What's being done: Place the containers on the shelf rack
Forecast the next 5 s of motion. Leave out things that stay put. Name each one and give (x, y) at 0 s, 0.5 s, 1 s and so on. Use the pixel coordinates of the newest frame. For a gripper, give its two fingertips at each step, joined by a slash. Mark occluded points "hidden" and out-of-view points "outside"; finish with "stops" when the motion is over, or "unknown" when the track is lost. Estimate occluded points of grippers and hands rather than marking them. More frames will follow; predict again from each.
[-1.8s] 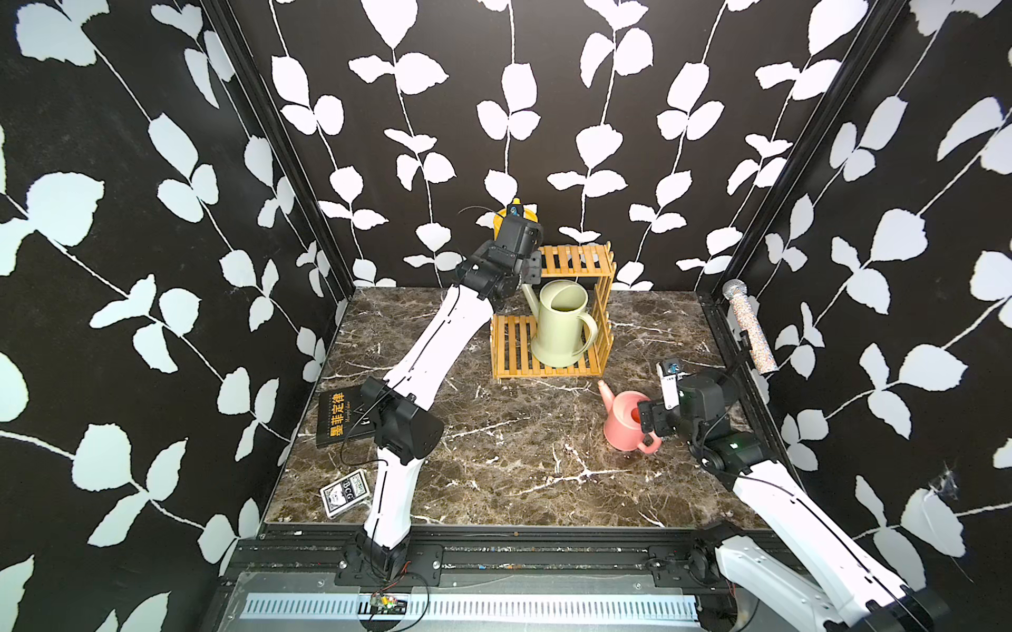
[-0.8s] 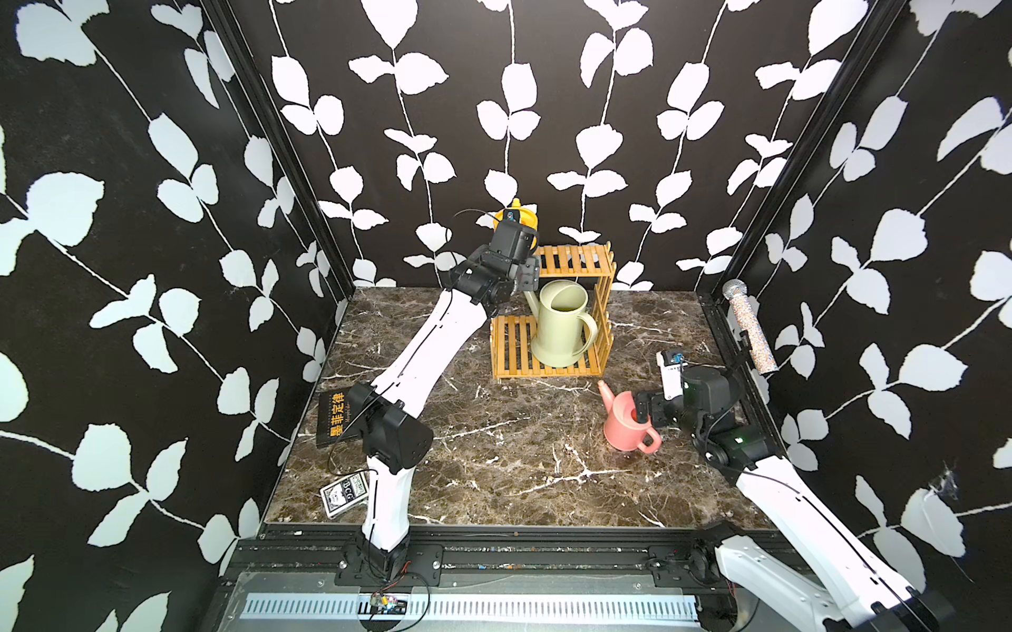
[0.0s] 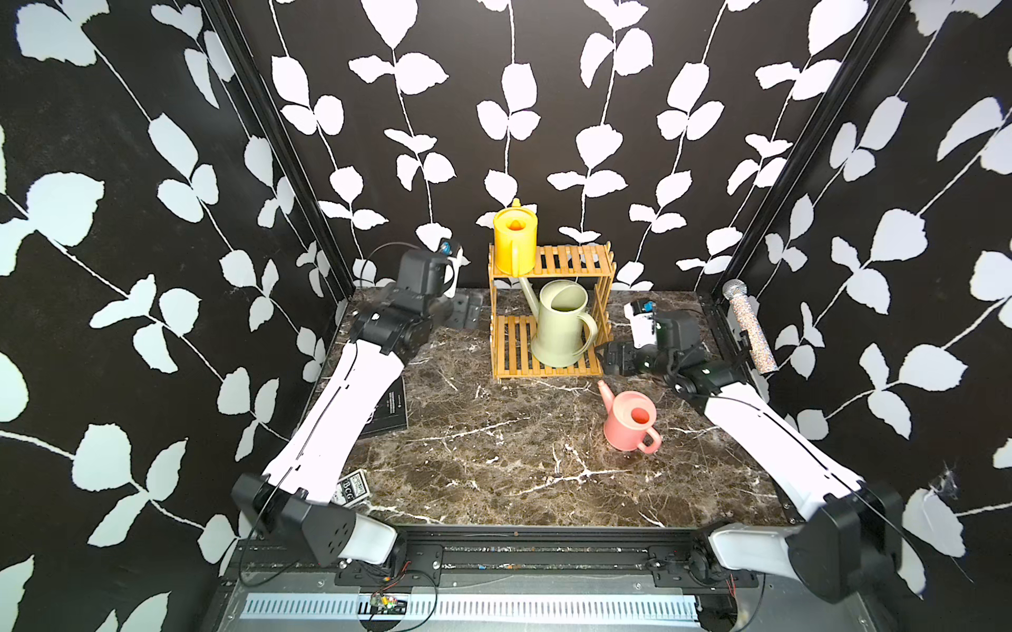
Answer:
robot's left gripper: (429, 290)/(474, 300) (397, 330)/(440, 340) (382, 339)/(425, 343) stops
robot's right gripper: (594, 351)/(629, 344) (571, 334)/(603, 328) (553, 332)/(584, 324) (545, 326)/(580, 320) (546, 332)/(569, 329) (547, 325)/(561, 323) (544, 325)/(552, 323) (551, 328)/(558, 326) stops

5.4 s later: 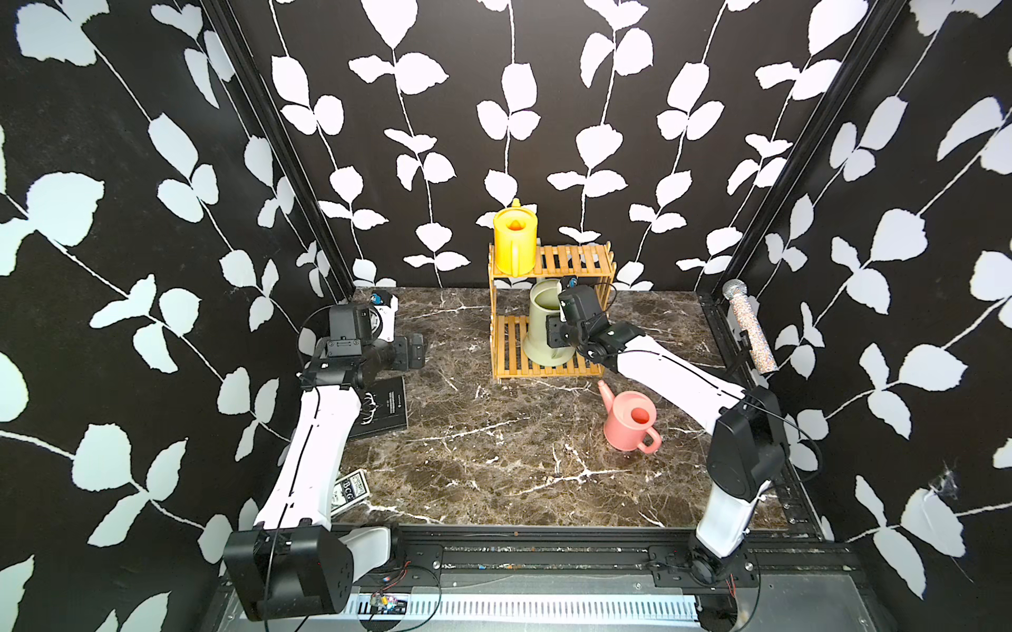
pink watering can: (629, 419) (629, 419) (629, 419) (629, 419) (628, 419) (614, 412) (600, 403) (600, 399) (602, 395) (604, 392) (601, 332)
robot's right gripper: (546, 324)/(566, 322) (577, 342)/(614, 332) (616, 407)/(653, 385) (630, 438)/(662, 417) (640, 443)/(662, 420) (627, 436)/(644, 421) (607, 424)/(622, 415) (606, 424)/(619, 417) (609, 419)/(615, 416) (618, 413)/(624, 410) (626, 356)/(633, 353)

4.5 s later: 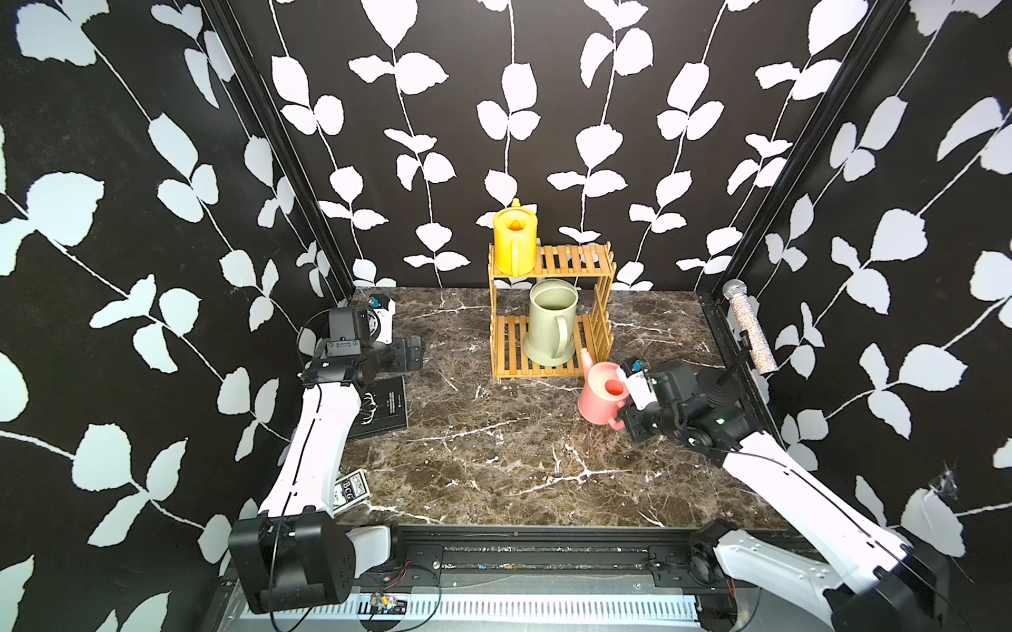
pink watering can: (604, 392) (601, 332) (598, 273) (591, 240) (587, 233) (584, 234) (580, 233) (576, 232) stops
robot's left gripper: (382, 346)/(423, 346) (382, 346)/(422, 347) (386, 344)/(425, 348) (402, 311)/(439, 325) (422, 302)/(456, 320) stops
robot's right gripper: (618, 413)/(624, 410) (626, 357)/(633, 354) (615, 298)/(623, 295) (595, 248)/(602, 246) (593, 251)/(600, 250) (592, 253)/(599, 252) (587, 254)/(598, 252) (583, 251)/(598, 249) (583, 250)/(591, 249) (580, 260)/(585, 259) (582, 251)/(602, 249)

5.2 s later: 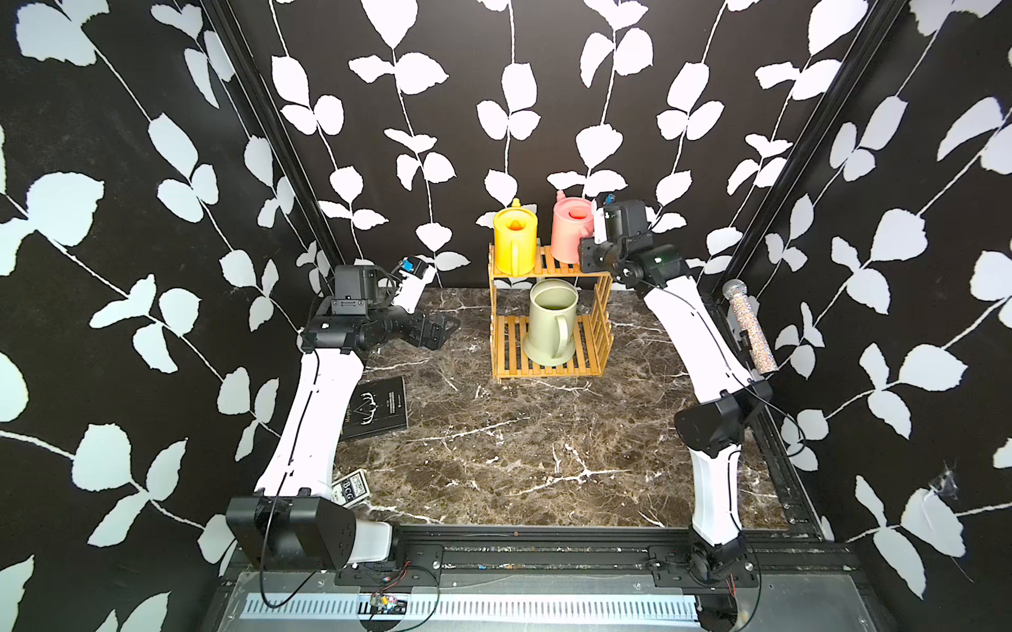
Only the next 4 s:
robot's left gripper: (425, 307)/(459, 323) (425, 307)/(459, 323) (426, 308)/(459, 324) (426, 309)/(459, 325) (426, 310)/(459, 325) (423, 312)/(457, 326) (399, 346)/(437, 356) (397, 374)/(435, 380) (398, 372)/(435, 377)
robot's right gripper: (578, 248)/(597, 246) (577, 251)/(584, 250) (577, 256)/(585, 255) (581, 262)/(589, 261) (581, 261)/(589, 260) (575, 261)/(594, 258) (603, 285)/(640, 279) (644, 356)/(689, 349) (653, 385)/(694, 380)

